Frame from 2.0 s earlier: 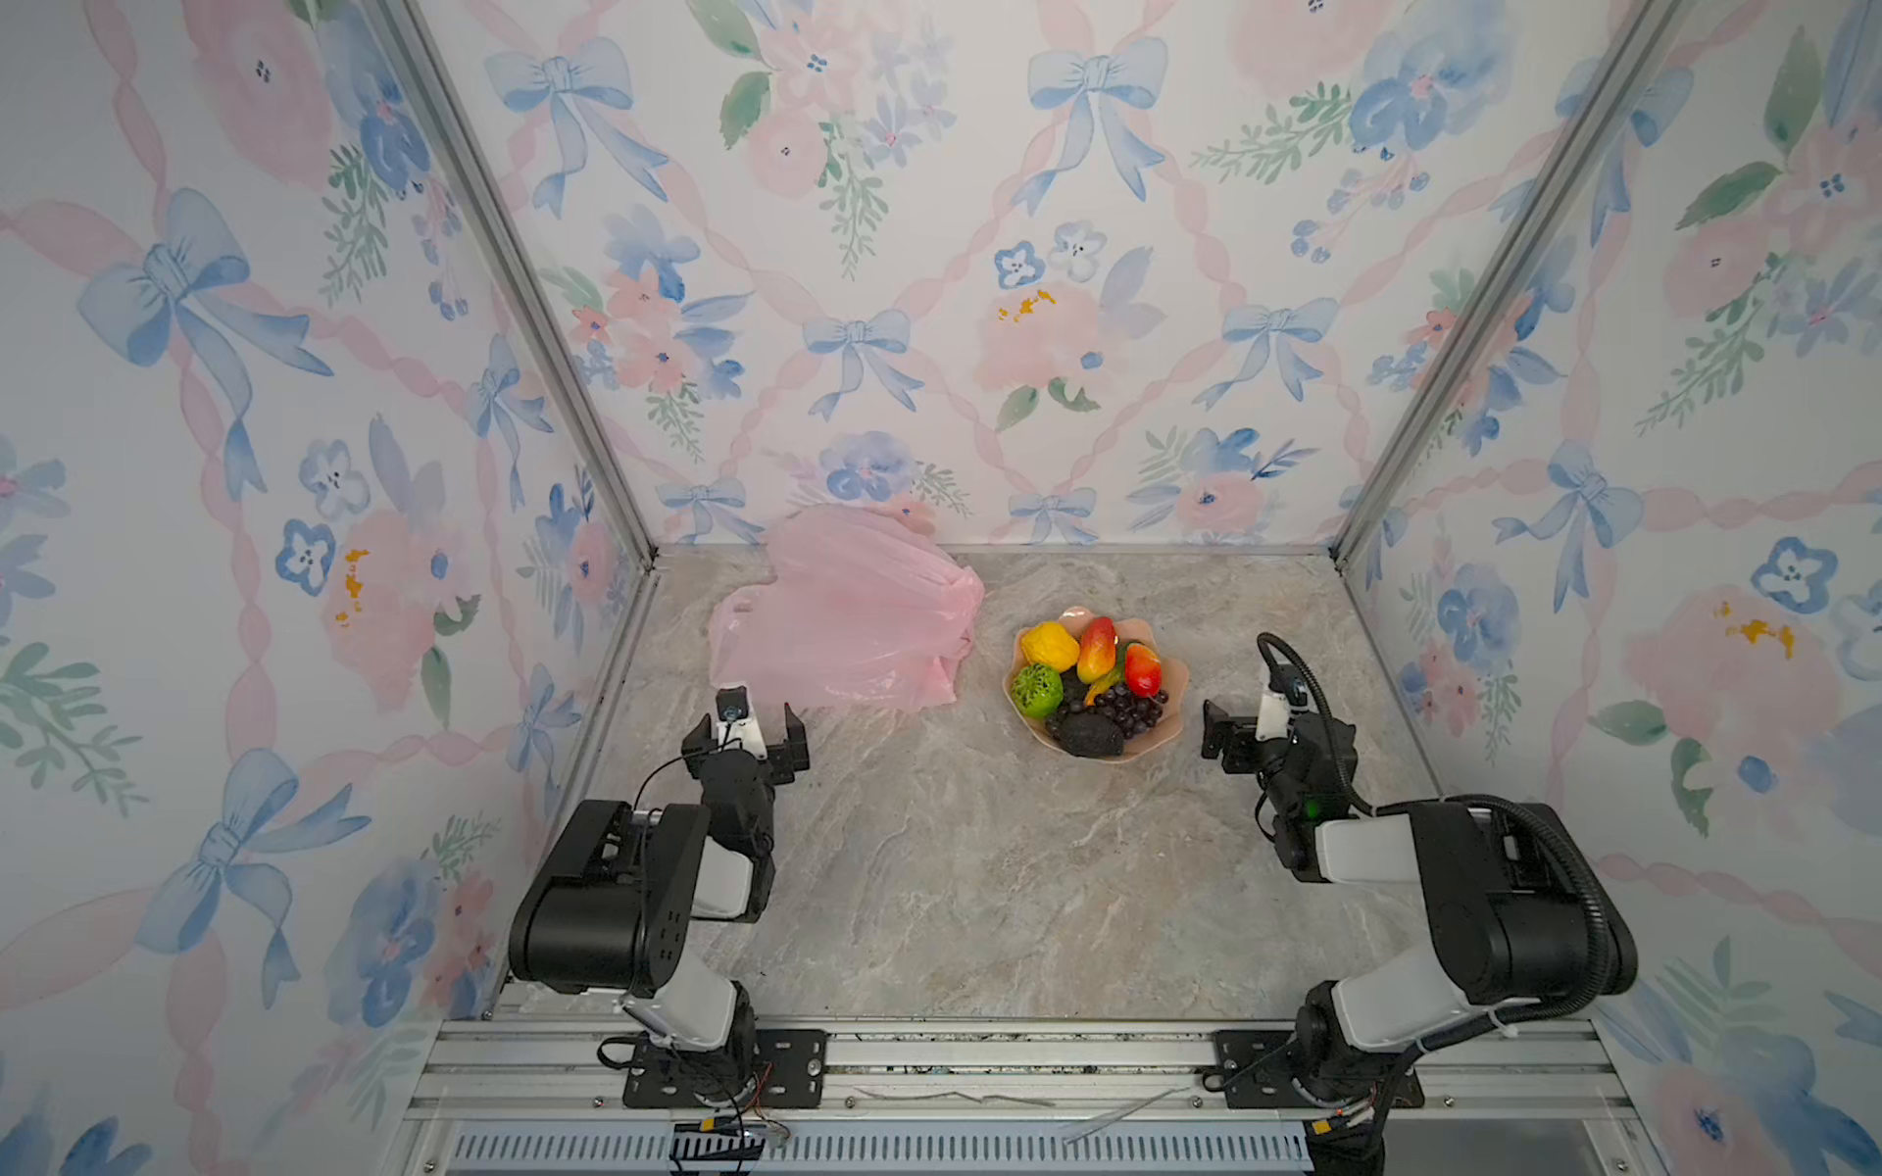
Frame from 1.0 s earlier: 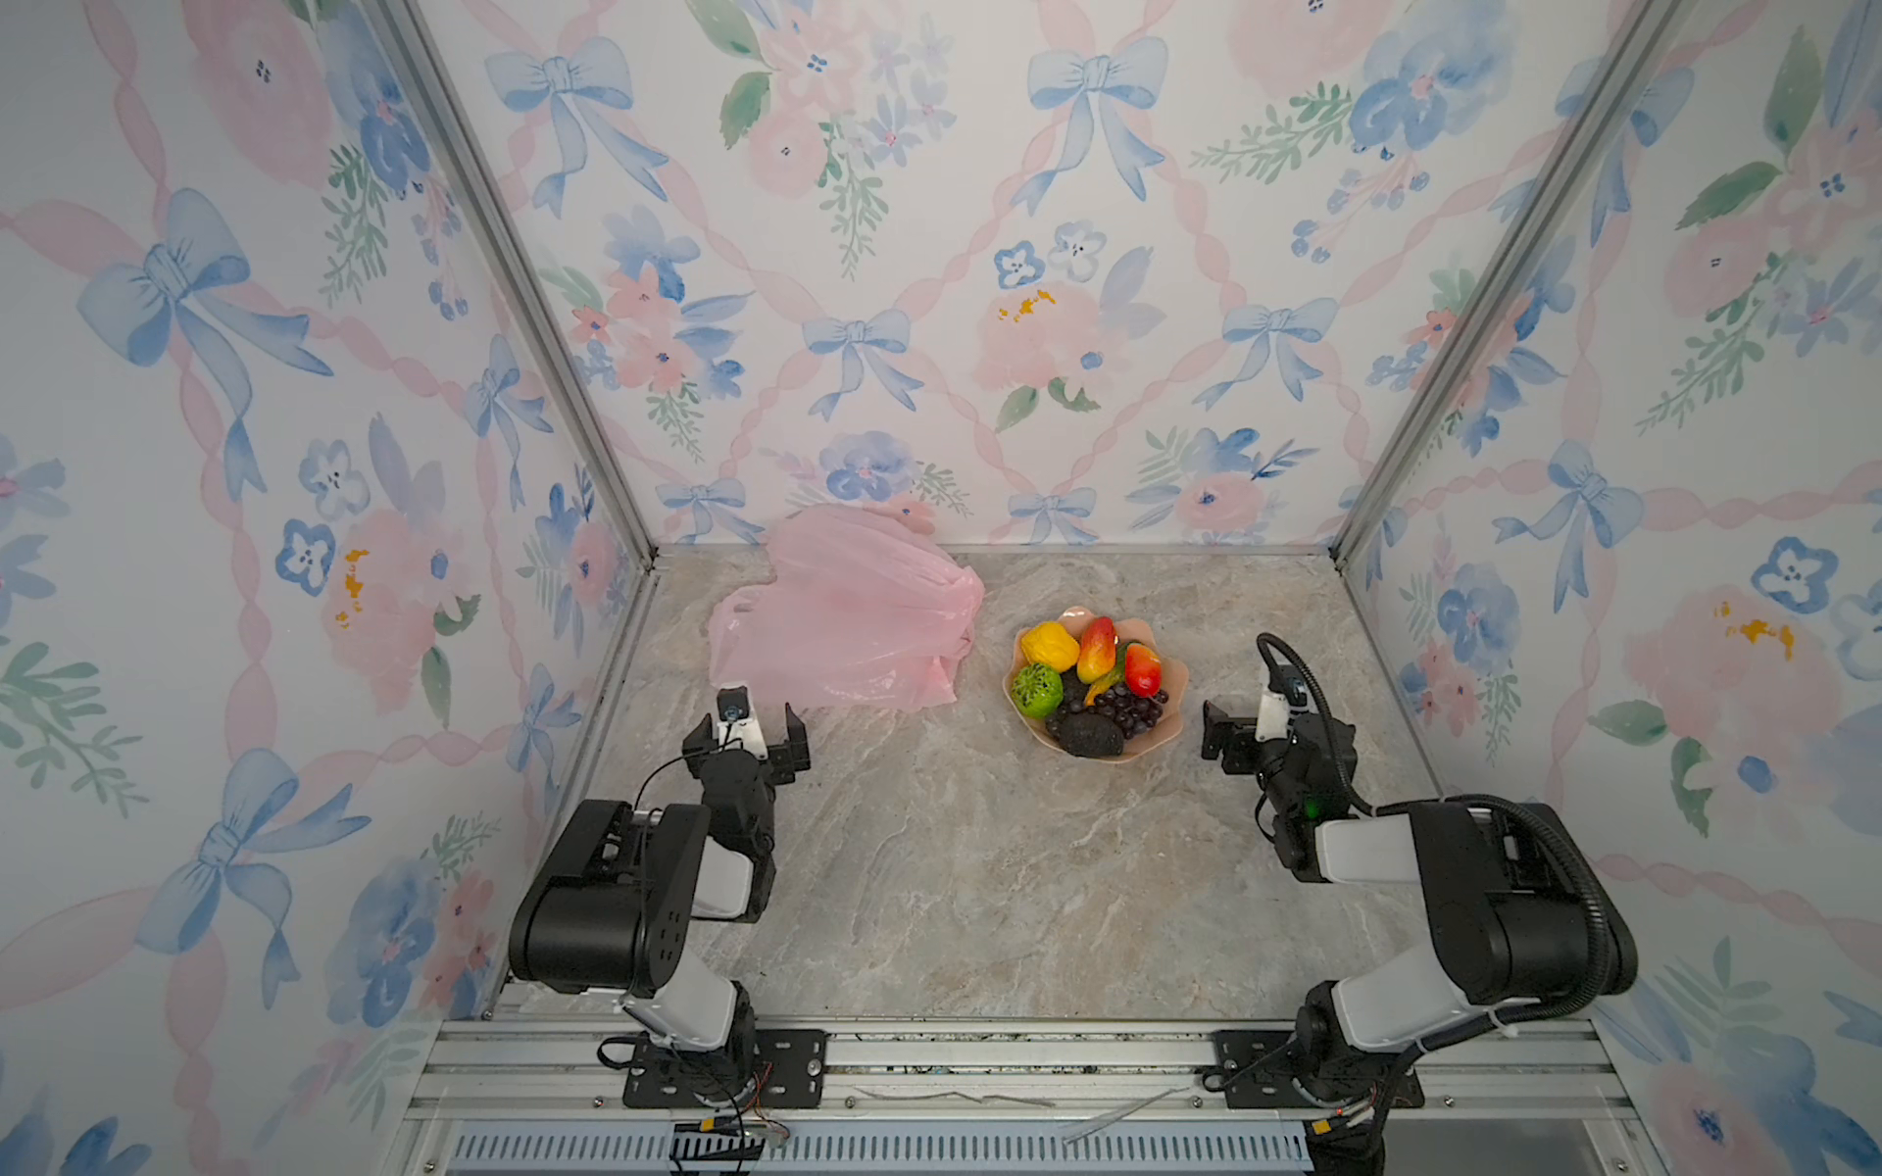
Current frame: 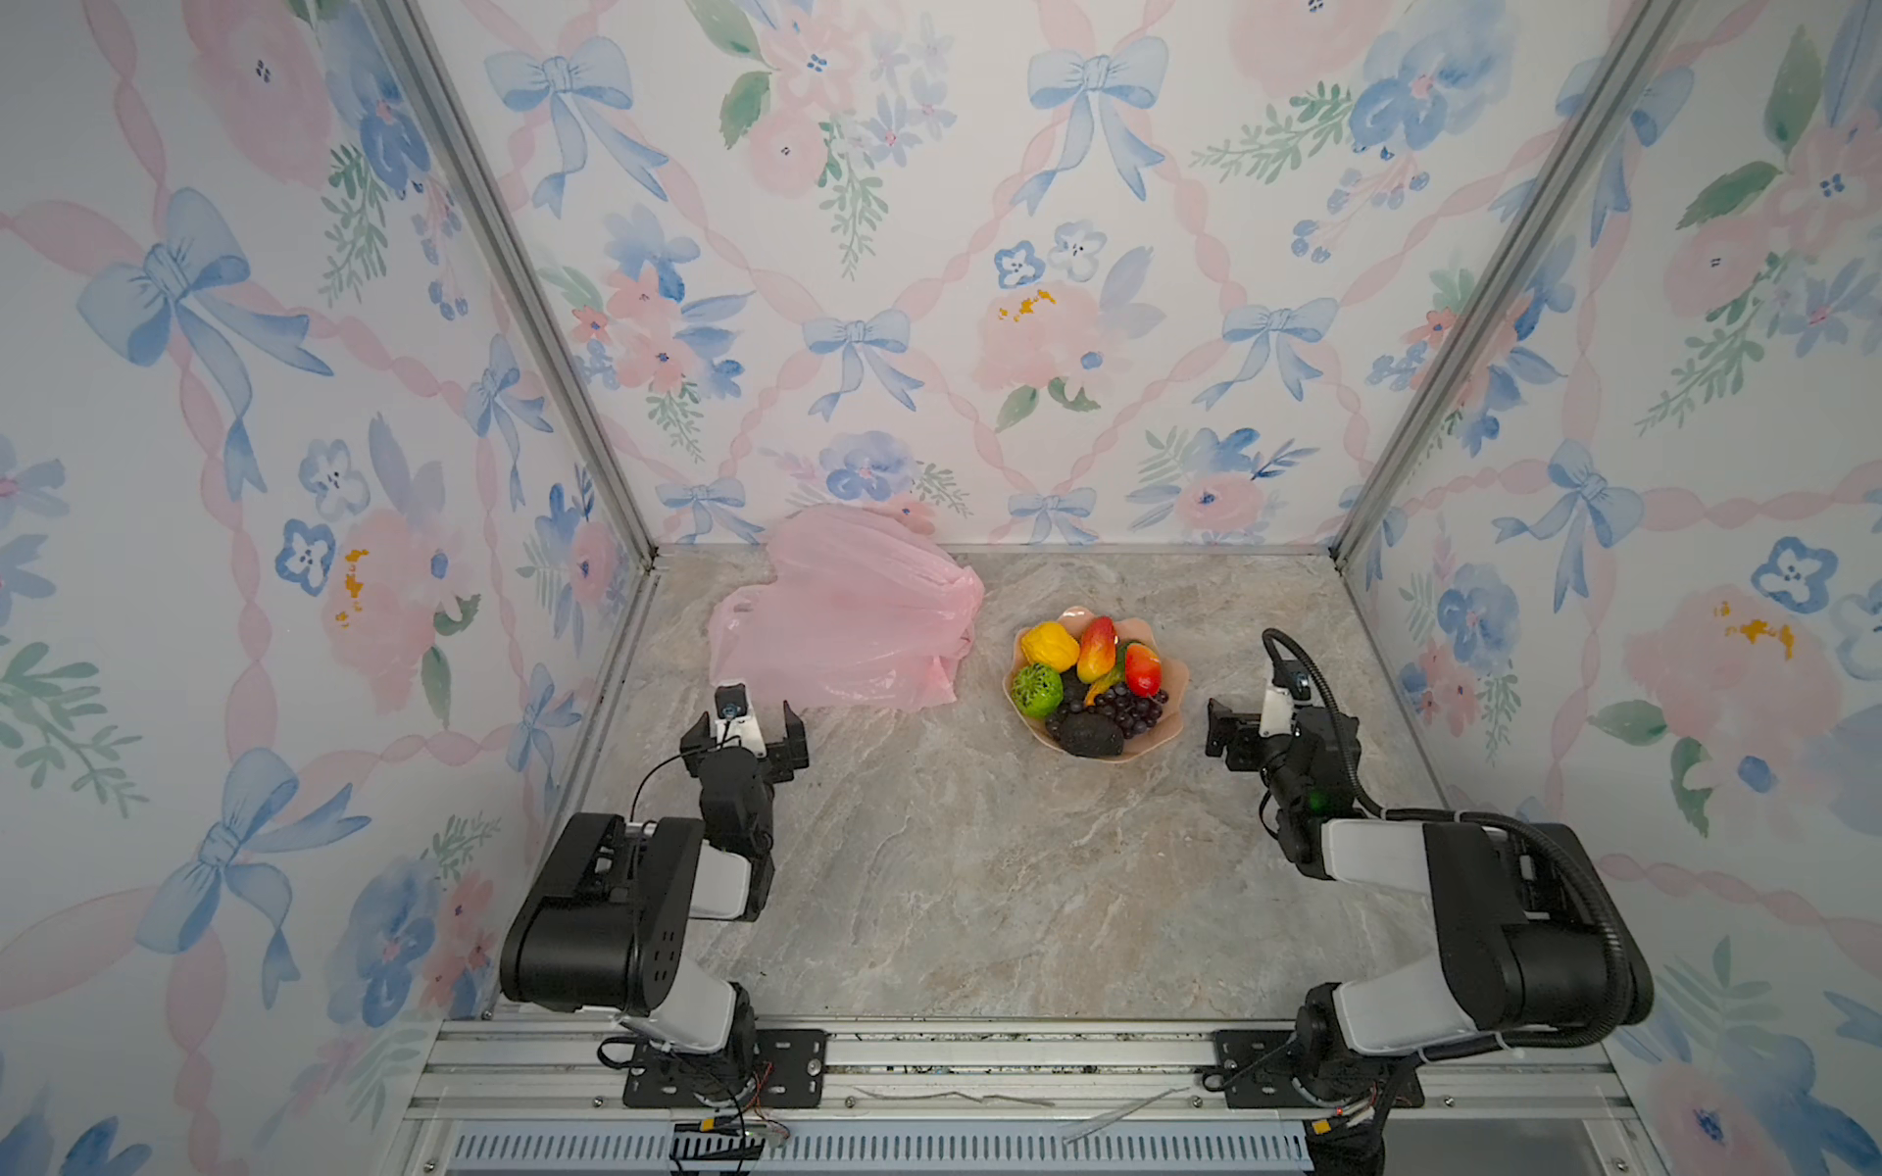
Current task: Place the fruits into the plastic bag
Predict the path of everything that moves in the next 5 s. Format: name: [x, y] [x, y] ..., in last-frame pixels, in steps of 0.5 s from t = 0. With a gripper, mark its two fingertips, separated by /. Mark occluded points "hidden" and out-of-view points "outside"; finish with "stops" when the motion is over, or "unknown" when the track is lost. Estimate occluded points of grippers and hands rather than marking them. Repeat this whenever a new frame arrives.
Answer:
pink plastic bag: [850, 614] [850, 614] [850, 614] [850, 614] [862, 612] [874, 593] [872, 489] [917, 578] [952, 672] stops
robot's left gripper: [714, 714]/[788, 706] [682, 659]/[759, 634] [712, 665]/[752, 612] [760, 704]/[789, 646] [795, 683]/[800, 673] [796, 619]/[797, 619] [866, 504]/[868, 505] [994, 703]/[995, 704] [967, 721]/[1003, 771] [898, 685]/[975, 726] [852, 693]/[929, 704]
robot's right gripper: [1210, 704]/[1278, 705] [1242, 588]/[1308, 609] [1132, 630]/[1190, 639] [1104, 658]/[1162, 663] [1105, 649]/[1163, 653] [1085, 651]/[1144, 650] [1078, 640]/[1135, 641] [1097, 624]/[1156, 624] [1101, 639]/[1161, 641] [1086, 635]/[1145, 641] [1045, 657]/[1101, 670]

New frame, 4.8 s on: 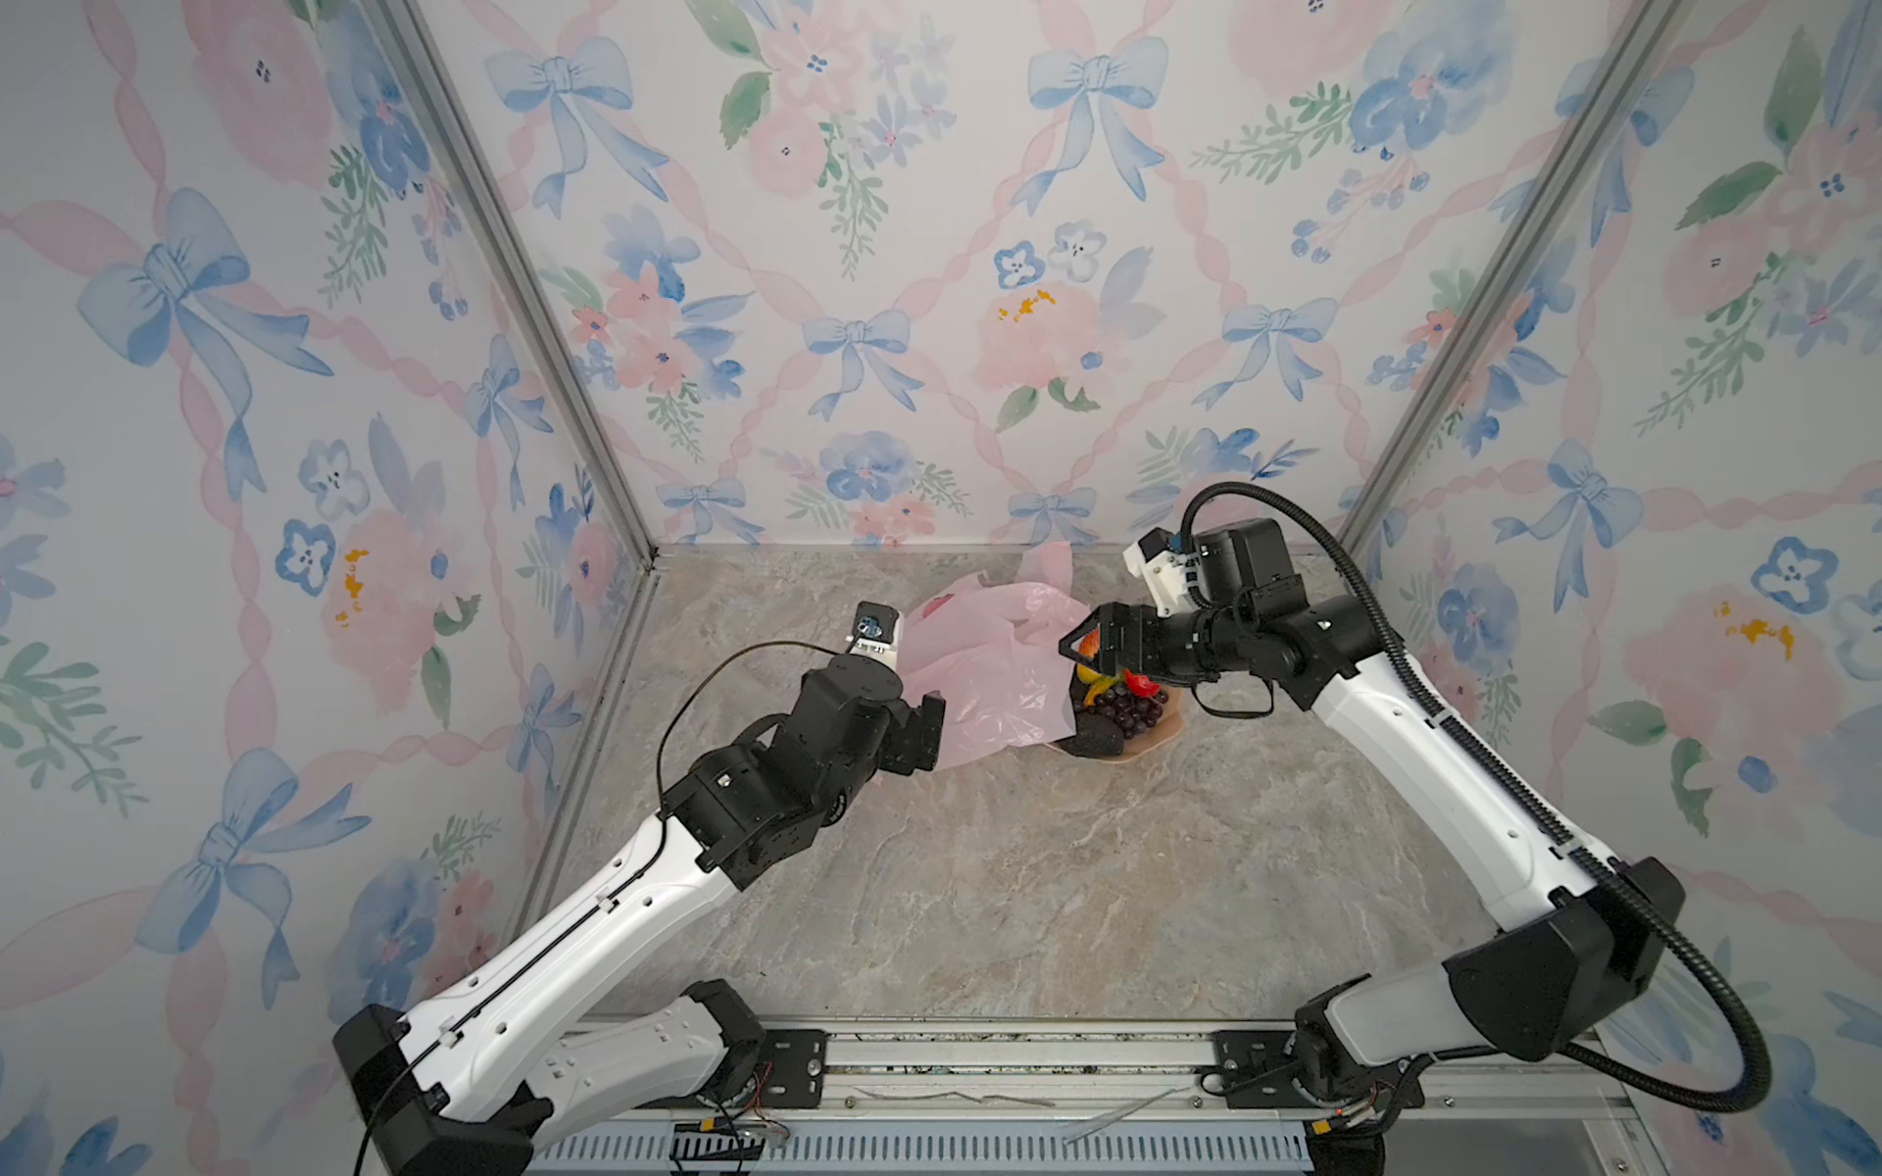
pink plastic bag: [956, 670] [963, 682] [970, 694] [964, 695] [957, 697] [948, 670] [938, 637] [945, 614] [959, 597] stops
robot's left gripper: [858, 681]/[937, 699] [830, 707]/[906, 710] [776, 714]/[851, 702] [762, 789]/[819, 754] [806, 761]/[843, 725] [815, 721]/[848, 689] [836, 623]/[837, 622] [828, 554]/[829, 554] [846, 535]/[846, 534] stops
robot's right gripper: [1061, 648]/[1116, 659] [1036, 680]/[1095, 689] [1123, 715]/[1197, 716] [1035, 718]/[1105, 705] [1028, 722]/[1098, 707] [1027, 724]/[1097, 709] [1032, 719]/[1102, 704] [1103, 658]/[1168, 670] [1119, 606]/[1153, 636] [1118, 594]/[1140, 628] [1094, 600]/[1103, 615]

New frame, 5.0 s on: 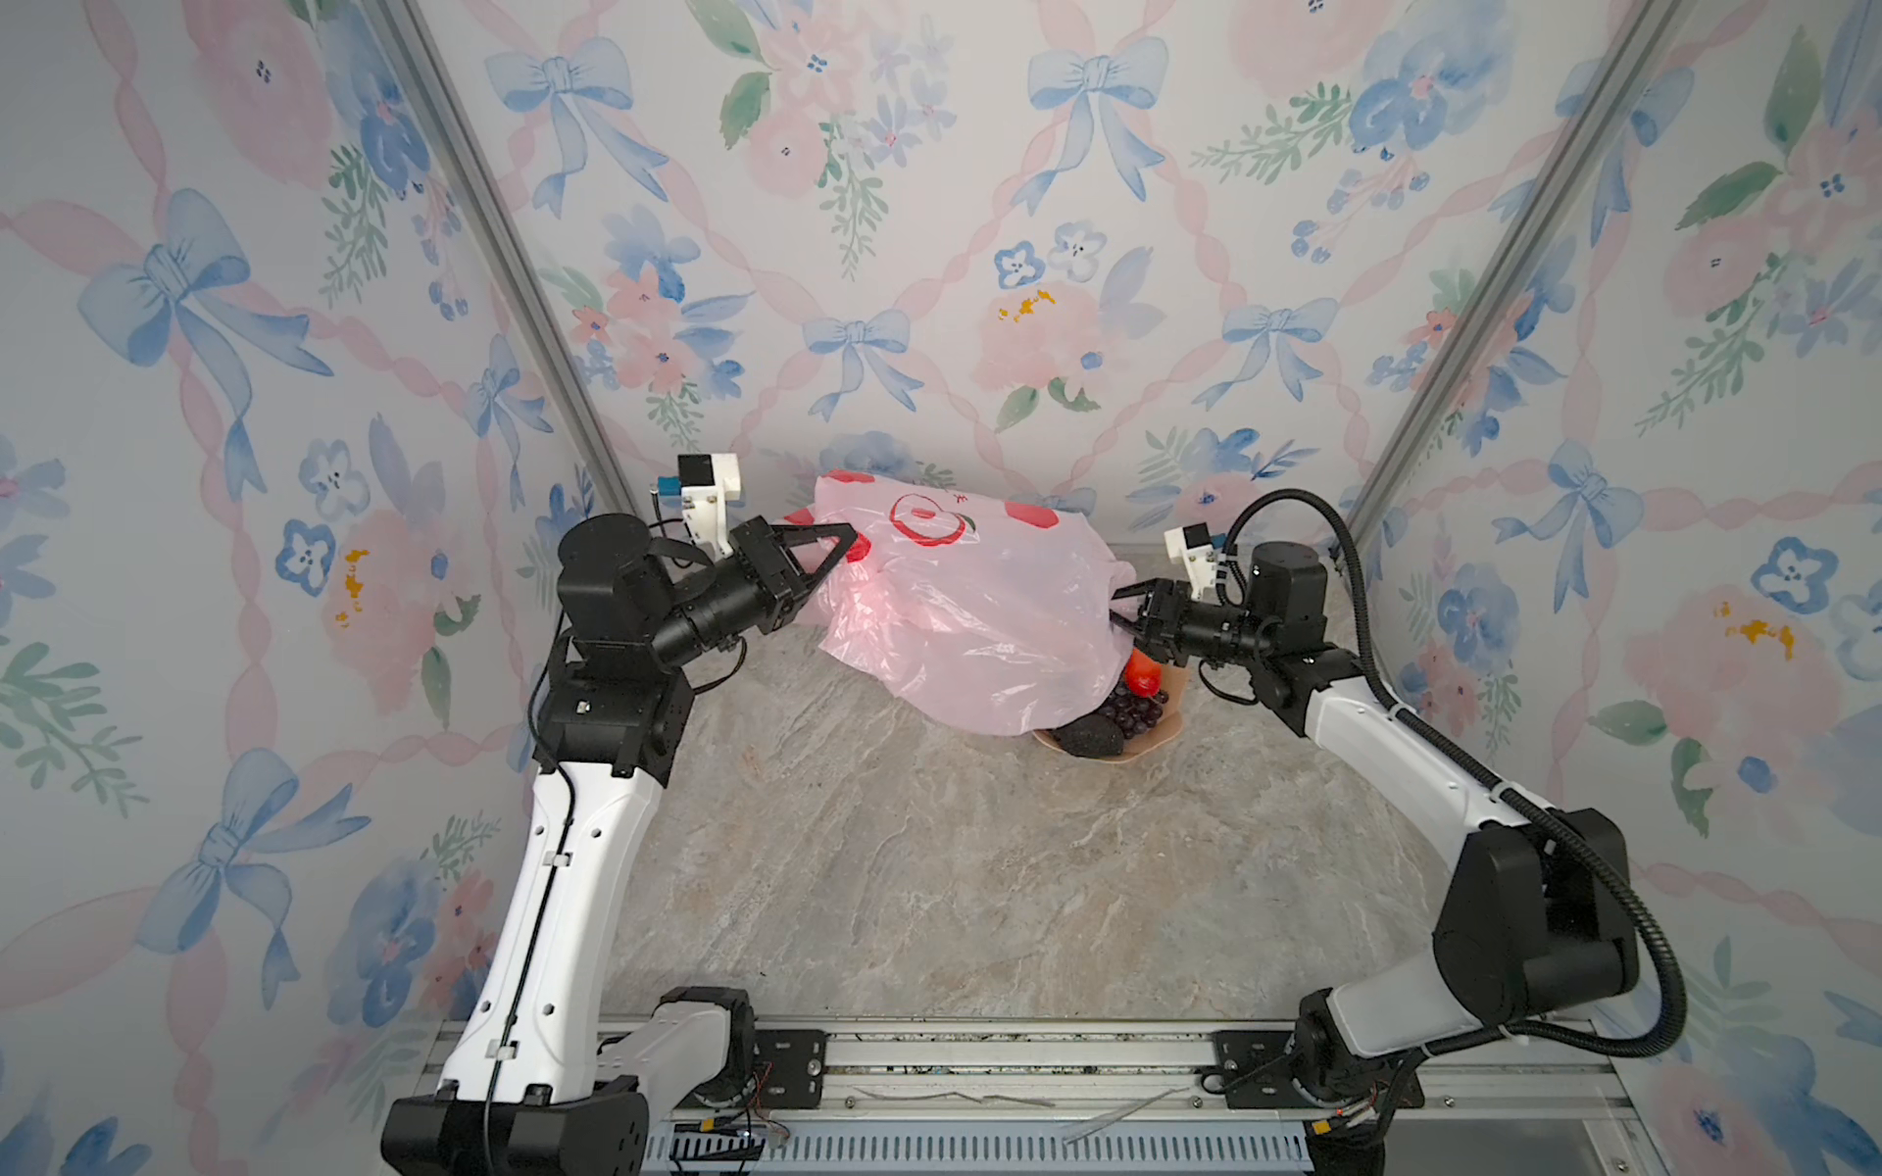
pink plastic bag: [965, 600] [960, 650] [957, 698] [945, 699] [946, 705] [965, 711] [960, 707] [953, 697] [949, 697] [935, 712] [923, 715]
robot's left gripper: [850, 534]/[851, 533] [787, 580]/[808, 552] [732, 620]/[777, 587] [930, 650]/[972, 634] [998, 623]/[1031, 592] [1003, 654]/[1033, 616] [1013, 645]/[1039, 607] [1014, 625]/[1025, 607] [1010, 625]/[1010, 624] [961, 672]/[962, 671] [952, 698]/[953, 697]
robot's right gripper: [1094, 600]/[1103, 615] [1133, 578]/[1134, 578] [1046, 577]/[1048, 577] [983, 537]/[985, 537] [1016, 578]/[1017, 577] [1035, 604]/[1037, 604] [1006, 643]/[1020, 643] [985, 665]/[1003, 668] [1037, 660]/[1063, 658] [1082, 638]/[1144, 634] [1050, 670]/[1113, 658]

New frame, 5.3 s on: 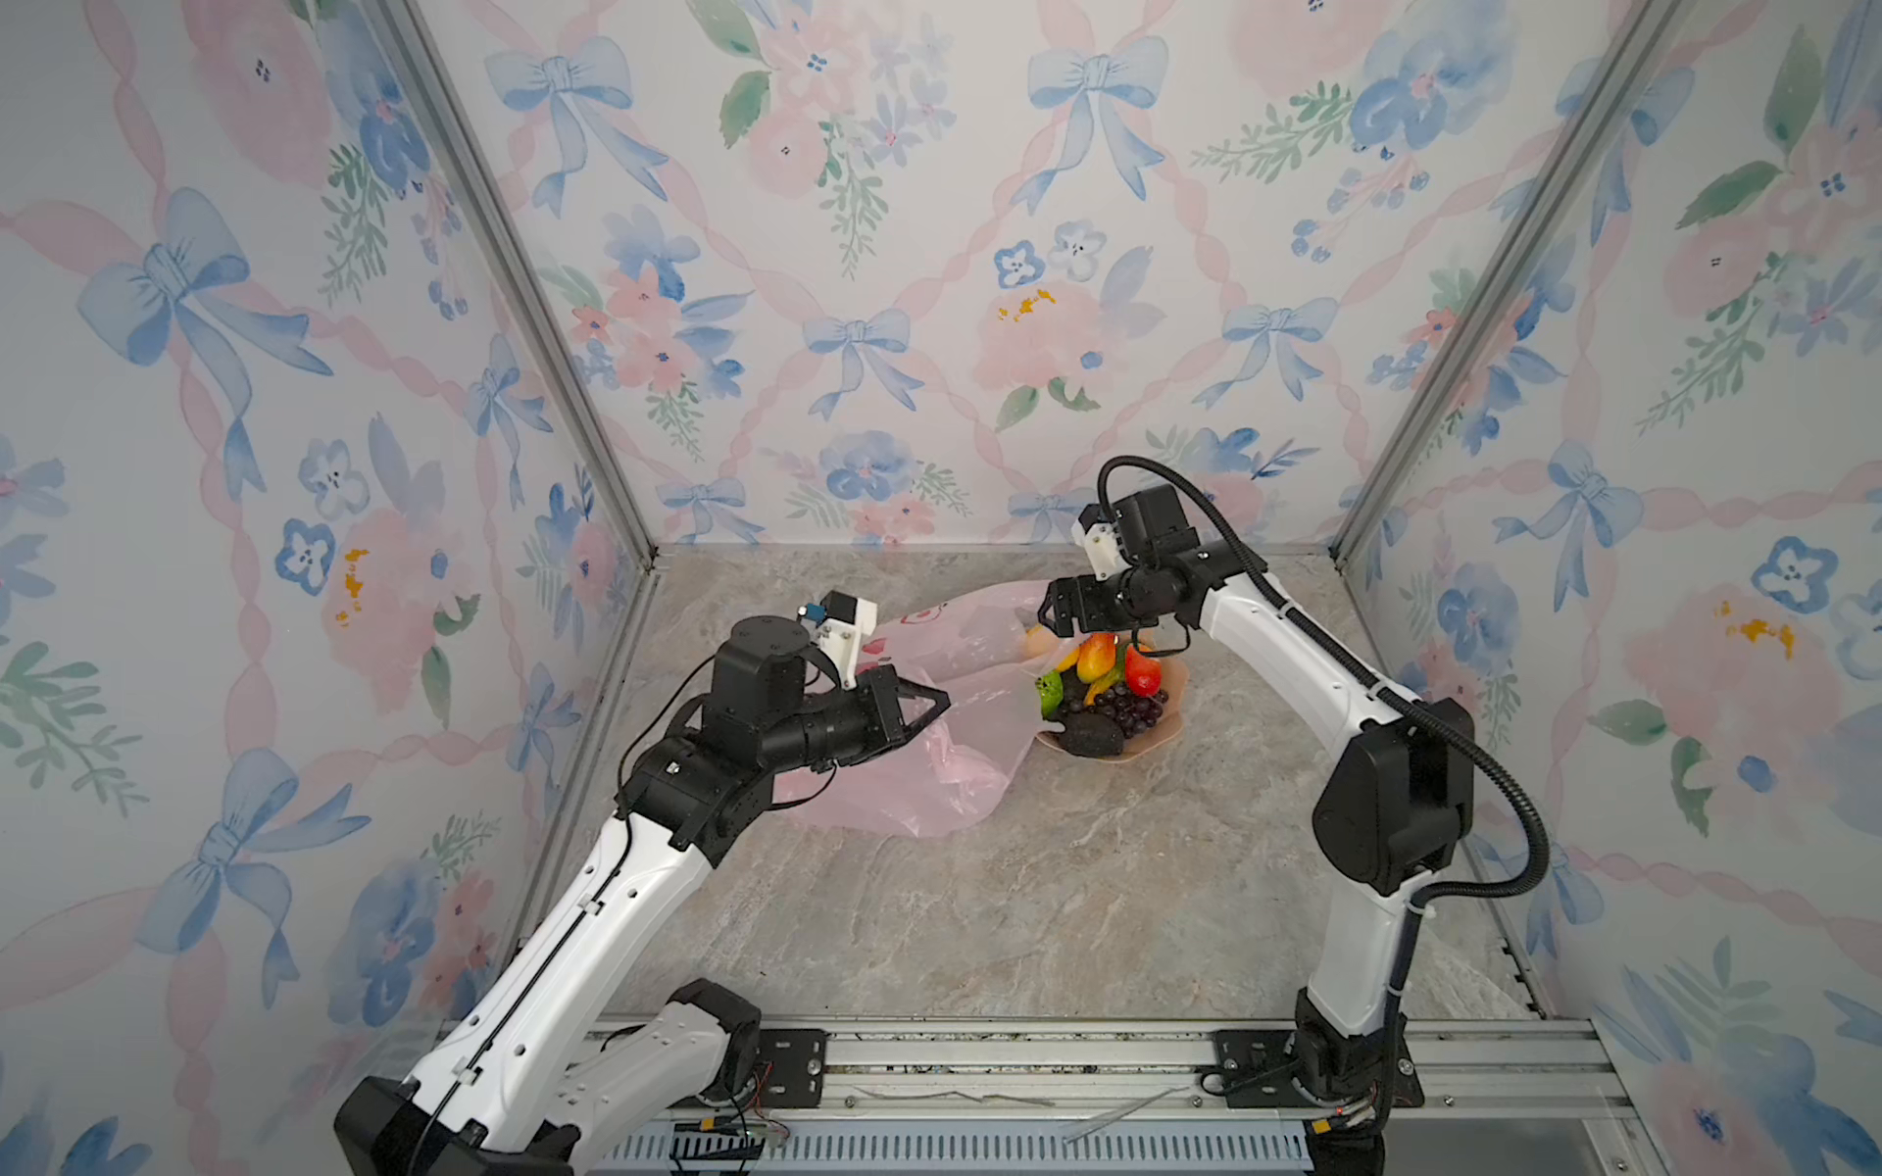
pink plastic bag: [917, 711] [927, 702] [943, 683] [939, 696] [932, 704] [937, 700] [925, 607] [876, 382] [912, 582] [926, 674] [934, 594]
robot's left gripper: [946, 702]/[947, 701] [926, 696]/[927, 695] [862, 746]/[906, 729] [876, 789]/[935, 777] [875, 773]/[932, 762] [898, 753]/[899, 753] [849, 660]/[851, 660] [906, 401]/[908, 402] [825, 702]/[827, 702] [823, 620]/[825, 619] [839, 571]/[841, 571]
robot's right gripper: [1042, 616]/[1099, 610] [1056, 608]/[1057, 608] [1042, 608]/[1043, 608] [1029, 636]/[1031, 636] [1029, 645]/[1031, 644] [1036, 637]/[1038, 636] [1021, 579]/[1022, 579] [1020, 410]/[1021, 410] [1043, 668]/[1044, 668] [1070, 547]/[1071, 546] [1016, 511]/[1018, 511]

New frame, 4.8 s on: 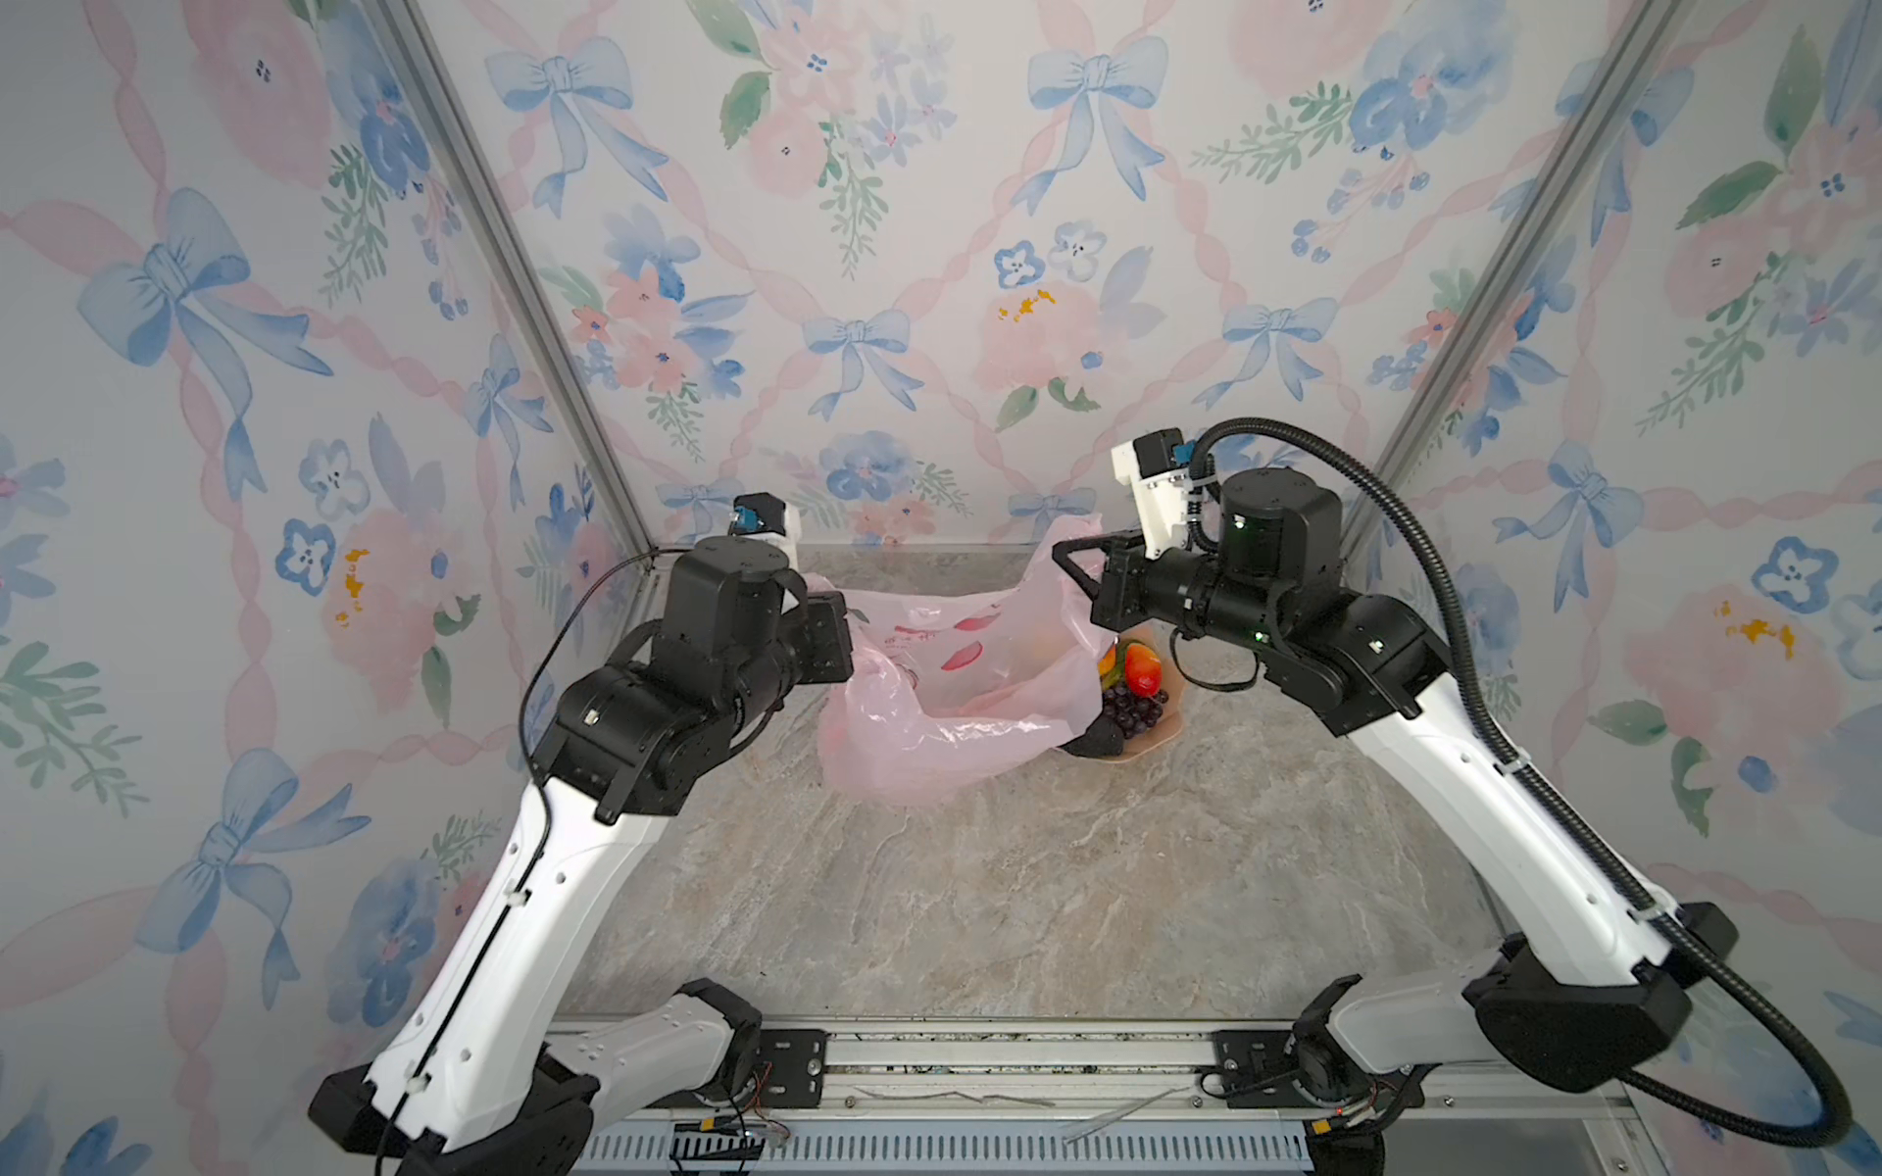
pink plastic bag: [953, 676] [906, 470] [908, 560] [903, 622] [887, 622] [850, 645] [832, 656] stops
robot's left gripper: [835, 610]/[837, 610] [858, 400]/[860, 400] [827, 634]/[829, 634] [828, 646]/[829, 646] [833, 666]/[834, 666] [850, 708]/[852, 707] [886, 731]/[888, 731] [890, 731]/[892, 731] [899, 725]/[900, 725] [905, 724]/[907, 724] [916, 727]/[917, 726]
robot's right gripper: [1056, 550]/[1057, 549] [1001, 371]/[1002, 371] [1007, 534]/[1008, 534] [998, 586]/[999, 586] [981, 580]/[983, 580] [970, 584]/[971, 584] [968, 590]/[993, 592] [1024, 570]/[1087, 568] [1099, 681]/[1170, 673] [1024, 709]/[1090, 695] [1018, 715]/[1077, 705]

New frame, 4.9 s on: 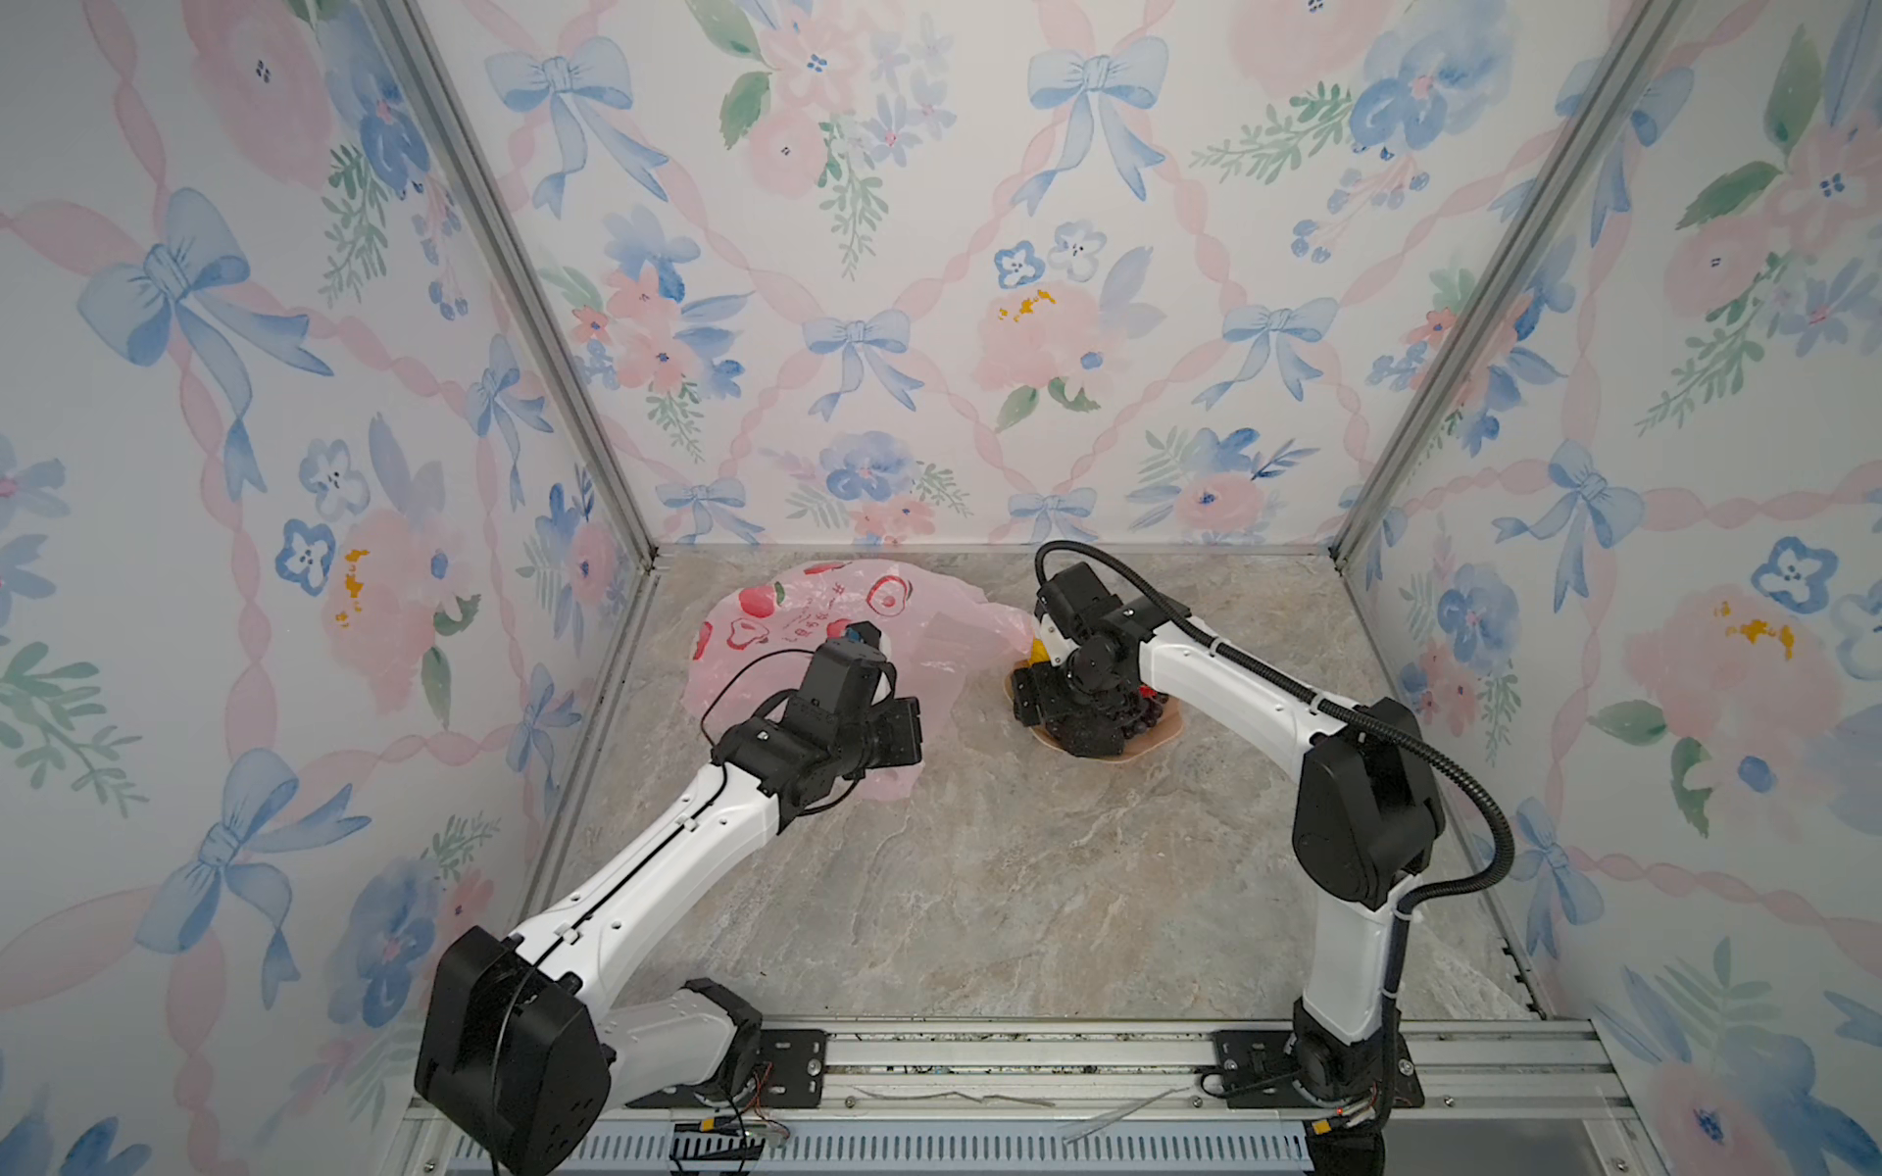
pink plastic bag: [841, 664] [841, 664] [841, 664] [841, 664] [843, 665] [847, 666] [850, 669] [857, 673] [870, 680] [859, 706] [856, 717]
green bumpy fruit: [1038, 691] [1038, 691] [1038, 691] [1044, 689] [1031, 686] [993, 682] [956, 689] [936, 695] hidden hidden hidden
robot's left gripper: [914, 726]/[916, 726] [917, 728]/[919, 727] [919, 726]/[921, 726] [921, 725]/[922, 724] [922, 725]/[923, 725] [923, 724]/[925, 724] [926, 716]/[927, 716] [946, 704]/[947, 704] [992, 723]/[993, 723] [995, 729]/[996, 729] [997, 743]/[997, 743]
robot's right gripper: [1017, 714]/[1077, 704] [1020, 705]/[1072, 699] [1014, 695]/[1067, 690] [1020, 694]/[1059, 690] [1046, 666]/[1085, 668] [1030, 629]/[1055, 647] [946, 682]/[970, 700] [926, 687]/[951, 704] [896, 661]/[918, 681] [872, 709]/[894, 728] [885, 735]/[917, 751]

